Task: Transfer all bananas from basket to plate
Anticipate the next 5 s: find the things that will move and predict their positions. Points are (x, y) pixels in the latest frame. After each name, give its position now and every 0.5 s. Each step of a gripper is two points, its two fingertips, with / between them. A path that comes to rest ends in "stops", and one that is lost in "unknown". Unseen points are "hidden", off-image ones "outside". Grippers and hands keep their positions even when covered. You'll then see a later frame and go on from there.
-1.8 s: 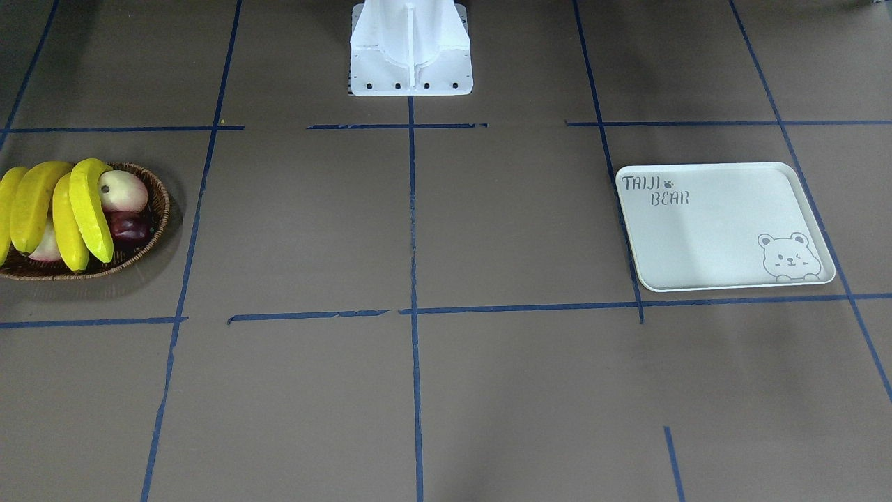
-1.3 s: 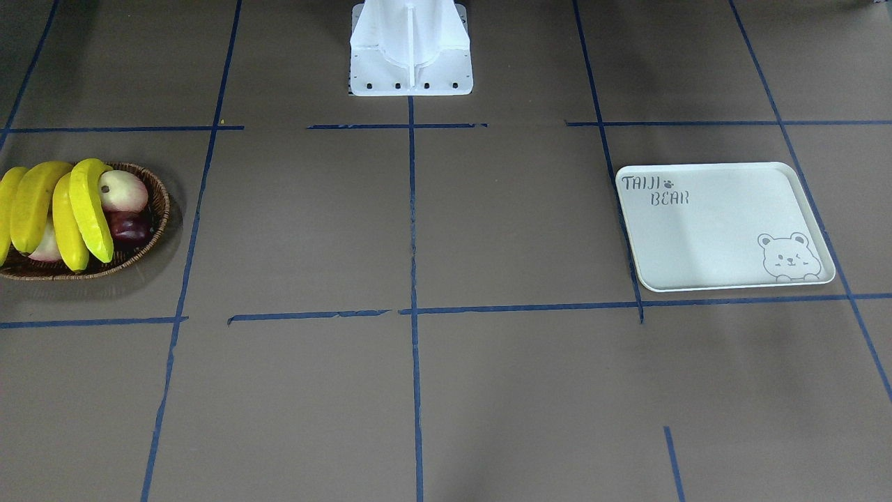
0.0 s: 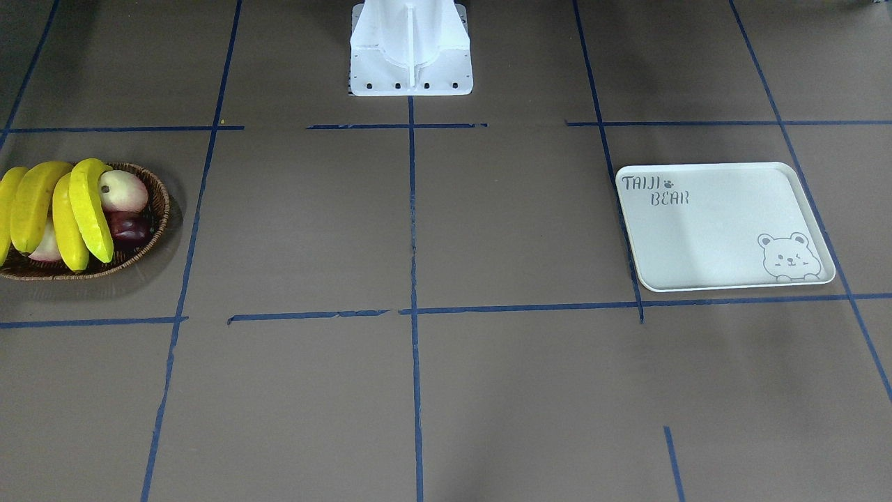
robot's right gripper: outside outside outside outside (49, 158)/outside (86, 160)/(28, 175) (94, 169)/(53, 178) (100, 174)/(60, 182) (107, 176)/(67, 184) (104, 177)/(71, 184) (91, 177)/(72, 181)

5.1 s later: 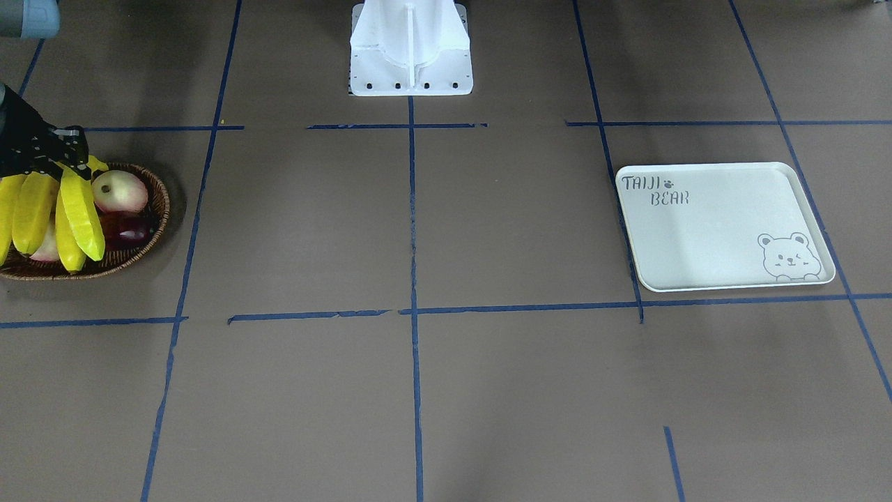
bright yellow banana: (81, 209) (163, 206) (245, 204) (326, 201) (367, 183) (402, 163) (435, 145) (433, 144) (431, 143) (437, 145) (508, 166)
robot's left gripper: outside outside outside/(883, 213) (778, 243)/(744, 246) (655, 212)/(634, 217) (549, 170)/(524, 168) (474, 169)/(443, 165) (445, 167)/(413, 162) (434, 167)/(416, 164) (433, 168)/(421, 166) (489, 192)/(477, 192)
robot's right gripper: (89, 175)/(70, 179) (115, 167)/(96, 173) (238, 173)/(220, 180) (333, 161)/(314, 169) (393, 143)/(376, 153) (425, 119)/(409, 130) (439, 109)/(423, 120) (440, 107)/(425, 118) (440, 106)/(424, 118) (445, 96)/(415, 119) (438, 84)/(395, 118)

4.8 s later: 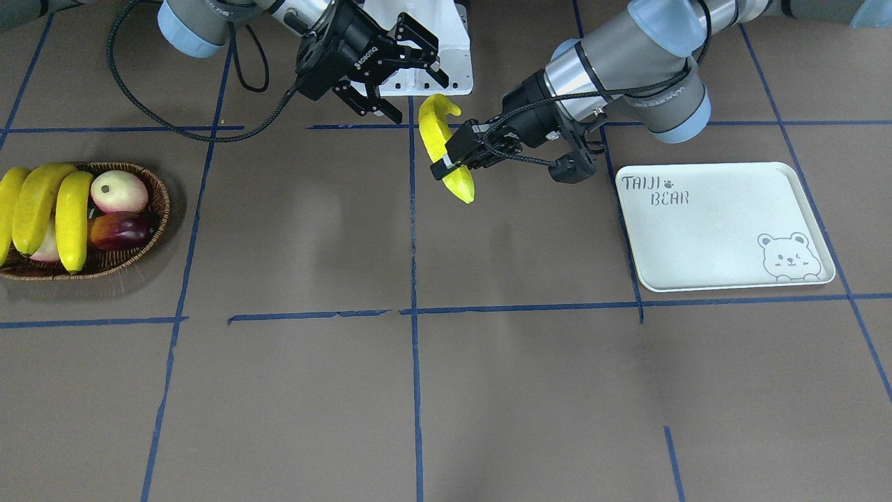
bright yellow banana: (443, 148) (595, 190) (692, 211) (753, 218) (792, 223) (789, 228) (786, 233) stops
robot's left gripper: (446, 176)/(434, 174) (581, 219)/(571, 219) (738, 244)/(726, 245) (791, 245)/(776, 248) (805, 246)/(791, 251) (813, 240)/(783, 250) (812, 236)/(771, 248) (797, 230)/(755, 241) (770, 227)/(730, 239) (748, 226)/(709, 237) (747, 225)/(707, 237)
robot's right gripper: (446, 85)/(403, 118) (408, 94)/(365, 127) (330, 134)/(281, 160) (281, 150)/(225, 170) (262, 159)/(205, 176) (256, 161)/(199, 178) (203, 173)/(144, 188) (120, 167)/(58, 178) (73, 170)/(14, 172) (63, 179)/(8, 178) (56, 183)/(12, 181)

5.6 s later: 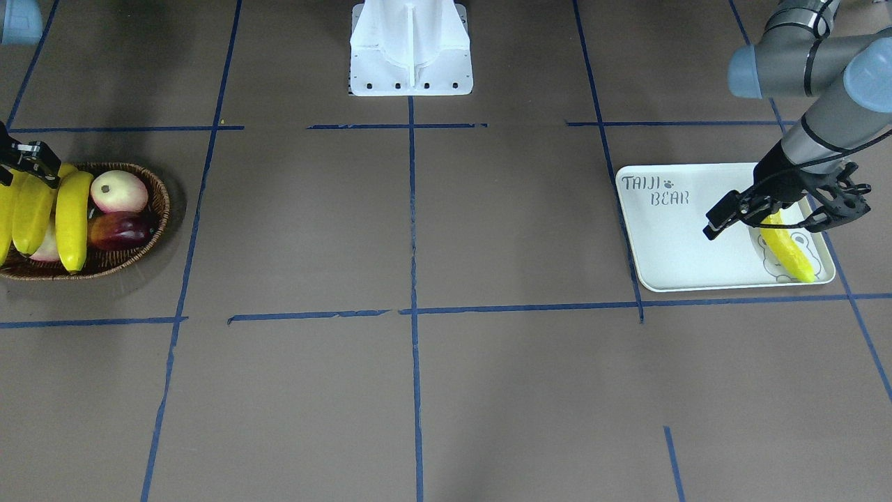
curved darker yellow banana: (32, 204) (32, 203) (31, 203) (31, 202) (43, 194) (58, 185) (180, 167) (310, 148) (390, 136) (398, 133) (405, 132)
robot's left gripper: (747, 225)/(707, 236) (747, 224)/(707, 235) (747, 224)/(707, 235) (746, 224)/(706, 235) (746, 224)/(706, 235) (738, 224)/(699, 236) (657, 226)/(622, 236) (550, 198)/(517, 196) (464, 161)/(432, 154) (415, 160)/(381, 155) (402, 167)/(387, 164)
robot's right gripper: (56, 184)/(13, 182) (61, 183)/(18, 181) (59, 183)/(25, 182) (54, 180)/(30, 179) (7, 141)/outside (70, 150)/(44, 155) (274, 136)/(252, 145) (365, 113)/(345, 125) (403, 105)/(384, 118) (409, 102)/(390, 115) (409, 101)/(390, 114)

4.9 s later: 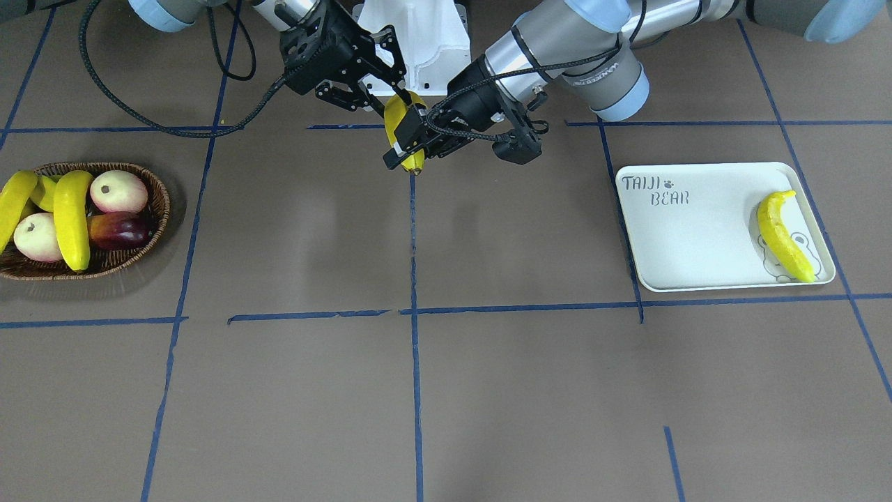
curved darker yellow banana: (404, 131) (408, 135) (451, 151) (574, 187) (678, 193) (732, 202) (737, 212) (740, 220) stops
robot's left gripper: (402, 166)/(386, 164) (403, 168)/(388, 165) (442, 189)/(428, 188) (595, 231)/(583, 234) (721, 232)/(708, 235) (746, 231)/(732, 234) (762, 228)/(738, 234) (767, 221)/(727, 228) (756, 210)/(717, 217) (747, 211)/(708, 219) (745, 212)/(706, 219)
robot's right gripper: (409, 101)/(390, 114) (415, 93)/(385, 113) (411, 83)/(365, 115) (342, 113)/(294, 139) (257, 162)/(202, 177) (209, 179)/(150, 192) (195, 183)/(136, 196) (142, 190)/(81, 205) (75, 180)/(11, 193) (37, 181)/outside (20, 196)/outside

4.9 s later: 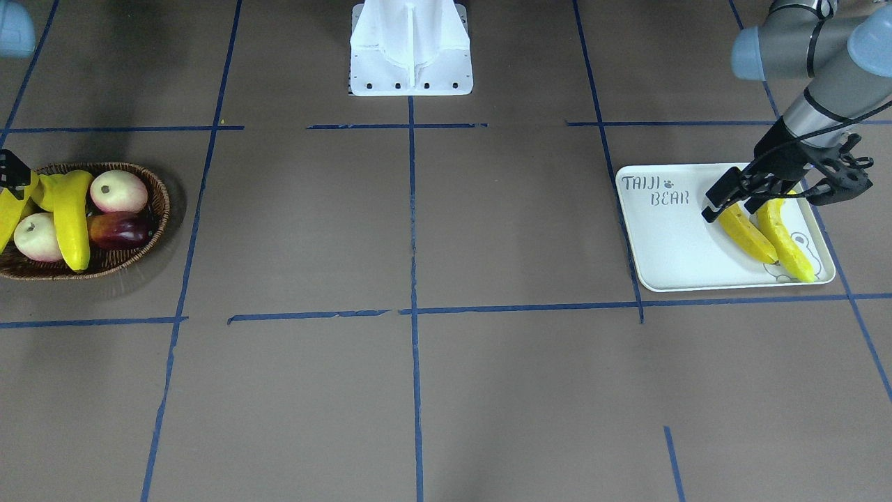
long yellow banana: (10, 209) (9, 211) (8, 212) (7, 213) hidden hidden hidden (89, 202) (273, 178) (380, 160) (406, 152)
robot's left gripper: (745, 212)/(706, 219) (745, 212)/(706, 219) (745, 212)/(706, 220) (744, 212)/(705, 219) (743, 213)/(703, 220) (742, 213)/(703, 220) (739, 213)/(700, 220) (712, 213)/(678, 222) (618, 197)/(593, 204) (535, 168)/(509, 170) (460, 155)/(427, 151)
robot's right gripper: (21, 195)/outside (31, 195)/outside (37, 194)/outside (40, 195)/outside (27, 196)/outside outside outside (125, 167)/(102, 175) (316, 145)/(297, 156) (412, 120)/(395, 134) (426, 112)/(408, 127)

